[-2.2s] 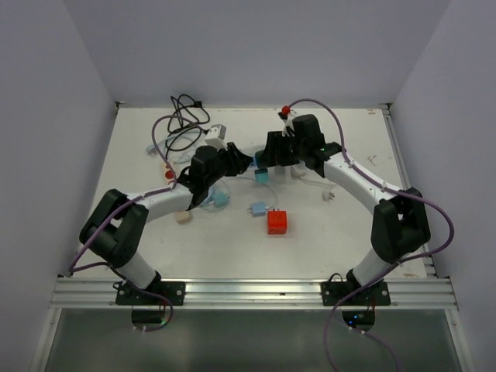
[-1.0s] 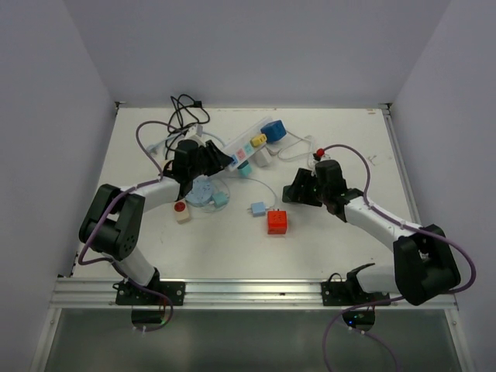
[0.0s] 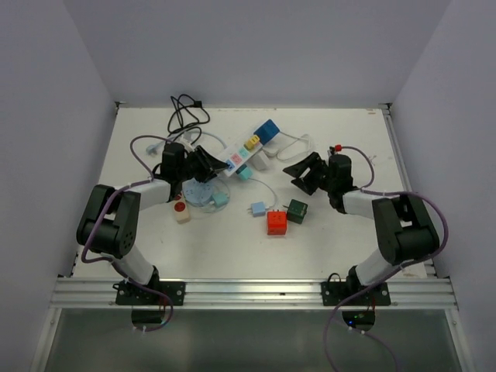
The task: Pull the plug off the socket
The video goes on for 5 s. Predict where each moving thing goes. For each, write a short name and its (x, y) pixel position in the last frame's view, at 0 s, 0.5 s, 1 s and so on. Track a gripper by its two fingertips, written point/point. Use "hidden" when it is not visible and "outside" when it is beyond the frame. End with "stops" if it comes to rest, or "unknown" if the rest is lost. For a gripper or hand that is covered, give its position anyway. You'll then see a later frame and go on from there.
blue cube adapter: (267, 131) (266, 131) (265, 132) (265, 132) (264, 132) (276, 138) (280, 142) (280, 135) stops
yellow plug: (252, 142) (251, 142) (250, 143) (250, 143) (250, 143) (259, 142) stops
white charger block: (260, 160) (259, 161) (259, 161) (259, 161) (258, 162) (266, 162) (266, 165) (261, 181) (268, 197) stops
white power cord: (296, 149) (296, 149) (296, 149) (296, 149) (296, 149) (305, 159) (305, 169) (305, 163) (300, 156) stops
robot's left gripper: (223, 170)/(227, 166) (222, 171)/(226, 166) (221, 171)/(226, 167) (221, 171)/(226, 167) (221, 171)/(225, 166) (223, 160)/(227, 155) stops
robot's right gripper: (284, 169)/(292, 180) (259, 155)/(272, 161) (259, 165)/(275, 162) (256, 166)/(268, 163) (257, 165)/(263, 163) (264, 167)/(271, 164) (266, 170)/(272, 168) (260, 185)/(266, 183) (263, 201)/(276, 198) (287, 172)/(296, 180) (284, 159)/(287, 169)

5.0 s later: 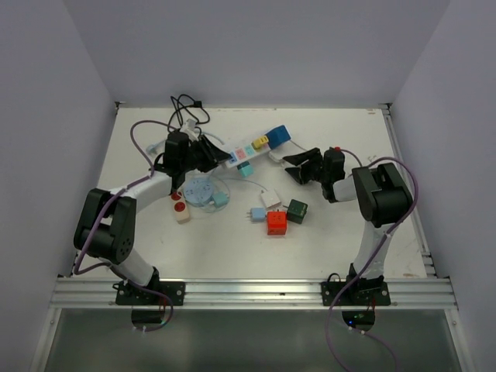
white power strip with coloured sockets: (253, 148) (252, 149) (251, 150) (250, 154) (248, 160) (246, 163) (244, 158) (239, 153) stops
blue cube adapter: (278, 136) (277, 137) (275, 139) (274, 141) (274, 145) (272, 147) (270, 143) (263, 138) (257, 133) stops
yellow plug: (260, 142) (259, 143) (258, 145) (257, 148) (255, 153) (253, 154) (252, 150) (245, 145) (240, 142) stops
teal plug: (245, 169) (245, 171) (244, 173) (244, 177) (242, 182) (239, 182) (239, 179) (234, 175) stops
flat white plug: (277, 156) (276, 157) (275, 159) (274, 161) (276, 166) (275, 168) (277, 168) (281, 174) (285, 185) hidden hidden
white power cord: (299, 156) (299, 156) (298, 157) (298, 159) (299, 163) (298, 165) (296, 162) (290, 157) (285, 153) stops
robot's left gripper: (224, 160)/(229, 156) (223, 162)/(229, 159) (224, 163)/(229, 159) (224, 171)/(229, 168) (216, 172)/(220, 168) (216, 174)/(219, 170) (219, 173)/(223, 169) (208, 167)/(212, 162) stops
robot's right gripper: (284, 158)/(286, 168) (279, 152)/(281, 163) (278, 153)/(280, 165) (278, 157)/(279, 161) (283, 166)/(284, 169) (280, 167)/(281, 171) (281, 166)/(282, 170) (288, 170)/(289, 174) (290, 172)/(298, 184) (275, 169)/(283, 178) (236, 178)/(245, 194)

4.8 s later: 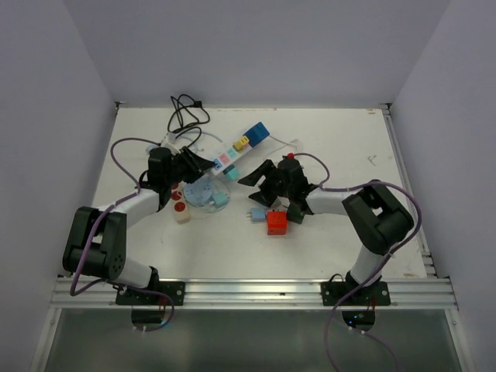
white power strip with coloured sockets: (236, 150) (236, 152) (232, 153) (233, 159) (235, 161) (237, 163) (239, 169) (232, 163) (240, 161) stops
blue cube adapter: (257, 133) (257, 135) (251, 133) (254, 136) (258, 141) (260, 144) (267, 156) (257, 149) hidden hidden hidden
yellow plug: (241, 143) (241, 145) (237, 144) (239, 147) (241, 150) (241, 152) (244, 159) (237, 153) (243, 154) stops
teal plug: (231, 173) (233, 175) (233, 174) (236, 177) (236, 179) (236, 180) (223, 195) (210, 250) (212, 255) stops
white power cord: (286, 153) (286, 153) (280, 150) (284, 153) (289, 159) (293, 164) (295, 176) (289, 176) (289, 180) stops
robot's left gripper: (209, 168)/(214, 164) (211, 170)/(215, 166) (211, 174)/(214, 170) (211, 177)/(214, 172) (209, 177)/(210, 171) (207, 176)/(208, 170) (203, 175)/(205, 169) (195, 170)/(197, 164) (203, 166)/(207, 162) stops
robot's right gripper: (240, 181)/(250, 195) (231, 171)/(236, 186) (236, 172)/(237, 178) (240, 174)/(241, 180) (240, 176)/(241, 182) (240, 179)/(242, 183) (250, 182)/(252, 186) (255, 177)/(256, 178) (244, 144)/(258, 147) (244, 162)/(262, 159) (242, 160)/(259, 156)

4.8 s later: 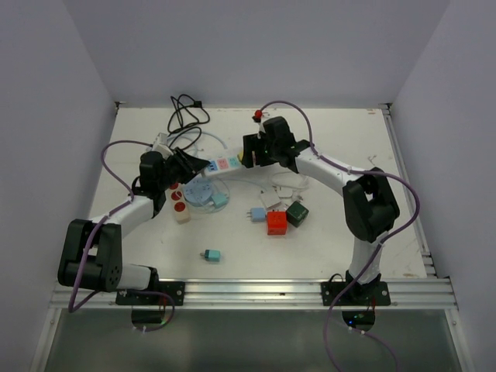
yellow plug: (244, 156) hidden hidden hidden hidden hidden hidden (236, 208) (233, 224) stops
robot's right gripper: (243, 162)/(260, 158) (240, 158)/(254, 154) (243, 159)/(252, 158) (241, 160)/(250, 159) (245, 162)/(254, 161) (250, 155)/(260, 154) (238, 188)/(247, 184) (231, 194)/(250, 186) (270, 145)/(295, 144) (260, 156)/(282, 154) (259, 152)/(272, 149)

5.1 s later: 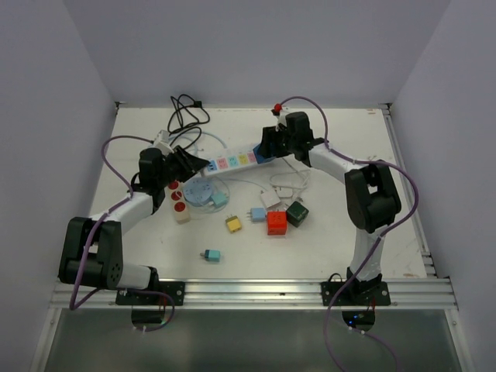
white power strip with coloured sockets: (239, 160) (242, 165) (245, 167) (246, 165) (237, 162) (250, 149) (257, 147) stops
blue cube adapter: (265, 152) (270, 157) (274, 161) (276, 159) (283, 151) (305, 158) (319, 166) (332, 176) (326, 181) (325, 184) (336, 195)
white power cord: (291, 180) (295, 183) (299, 185) (300, 185) (291, 179) (294, 170) (297, 166) stops
robot's left gripper: (202, 166)/(207, 162) (206, 168)/(210, 164) (207, 168)/(212, 165) (209, 166)/(213, 162) (200, 167)/(204, 163) (213, 151)/(217, 148) (216, 158)/(234, 150) (190, 131)/(215, 125) (166, 153)/(194, 152) (164, 158)/(192, 158) (164, 157)/(192, 157)
robot's right gripper: (259, 152)/(272, 149) (264, 157)/(278, 154) (269, 160)/(282, 160) (269, 158)/(284, 156) (280, 148)/(293, 148) (299, 150)/(313, 152) (316, 164)/(329, 170) (331, 171)/(342, 181) (322, 175)/(331, 186) (323, 175)/(336, 192) (336, 188)/(343, 200)

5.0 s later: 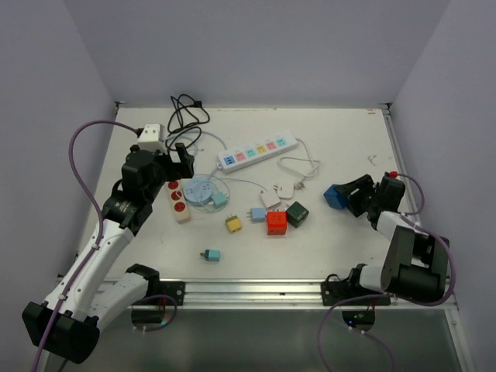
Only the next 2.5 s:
blue cube adapter: (336, 196) (331, 189) (323, 178) stops
robot's left gripper: (164, 157)/(192, 157) (165, 158)/(193, 157) (165, 158)/(193, 158) (165, 158)/(194, 158) (153, 156)/(183, 154) (148, 158)/(178, 154)
robot's right gripper: (336, 189)/(342, 200) (331, 180)/(335, 191) (334, 164)/(341, 181) (335, 166)/(353, 180) (325, 161)/(354, 164) (336, 169)/(365, 177)

